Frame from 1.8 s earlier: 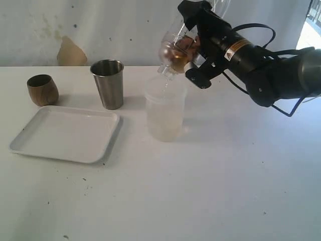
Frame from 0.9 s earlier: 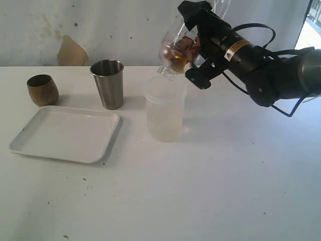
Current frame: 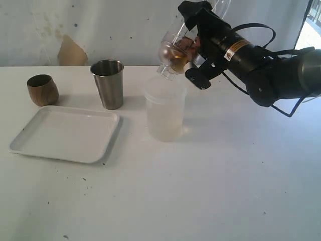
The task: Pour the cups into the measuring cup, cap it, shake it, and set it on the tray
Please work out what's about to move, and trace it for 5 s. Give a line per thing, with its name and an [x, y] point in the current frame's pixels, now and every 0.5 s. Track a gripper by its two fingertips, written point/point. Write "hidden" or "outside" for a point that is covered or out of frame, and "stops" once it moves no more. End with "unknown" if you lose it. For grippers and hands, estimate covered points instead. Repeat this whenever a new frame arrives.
clear plastic shaker: [193, 33] [196, 35] [202, 30] [200, 30] [203, 32] [204, 31] [204, 31] [232, 21] [244, 37] [234, 27] [167, 25]
robot's right gripper: [199, 29]/[183, 4] [202, 33]/[186, 8] [208, 28]/[193, 1] [207, 28]/[191, 2] [210, 32]/[194, 5] [210, 32]/[196, 4] [210, 34]/[197, 5] [215, 36]/[247, 14] [226, 49]/[261, 53] [213, 27]/[250, 25] [136, 1]/outside

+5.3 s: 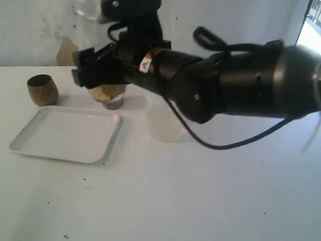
clear plastic shaker: [100, 49] [72, 82] [57, 102] [63, 102] [65, 103] [67, 104] stops
robot's right gripper: [75, 58]/[118, 45] [34, 107]/[71, 90] [45, 118]/[77, 99] [48, 121]/[79, 102] [42, 119]/[80, 96] [28, 88]/[71, 64] [1, 23]/outside outside outside outside outside

